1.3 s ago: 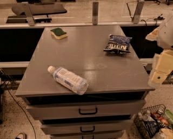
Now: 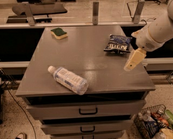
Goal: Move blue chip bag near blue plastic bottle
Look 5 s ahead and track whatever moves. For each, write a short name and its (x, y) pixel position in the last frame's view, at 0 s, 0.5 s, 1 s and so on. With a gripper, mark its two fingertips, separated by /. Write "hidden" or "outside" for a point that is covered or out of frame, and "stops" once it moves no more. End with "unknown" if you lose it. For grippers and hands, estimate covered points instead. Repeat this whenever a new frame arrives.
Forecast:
blue chip bag: (118, 45) (118, 45) (118, 45) (118, 44) (119, 43) (118, 42) (117, 41) (113, 40) (104, 43) (95, 53) (88, 59)
robot gripper: (126, 70)/(132, 35) (120, 65)/(127, 34) (114, 61)/(122, 33) (114, 54)/(119, 39) (114, 47)/(117, 40) (114, 41)/(115, 39) (114, 39)/(115, 37) (110, 38)/(111, 36) (103, 42)/(104, 38) (97, 53)/(97, 49) (93, 61)/(92, 57)

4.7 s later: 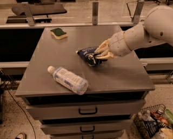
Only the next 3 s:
blue chip bag: (92, 56) (86, 60) (81, 65) (80, 66) (82, 67) stops
robot gripper: (95, 57)/(95, 52) (92, 63)/(90, 59) (88, 70)/(86, 65) (88, 73)/(84, 65) (90, 78)/(82, 62) (101, 76)/(88, 39) (110, 58)/(104, 10)

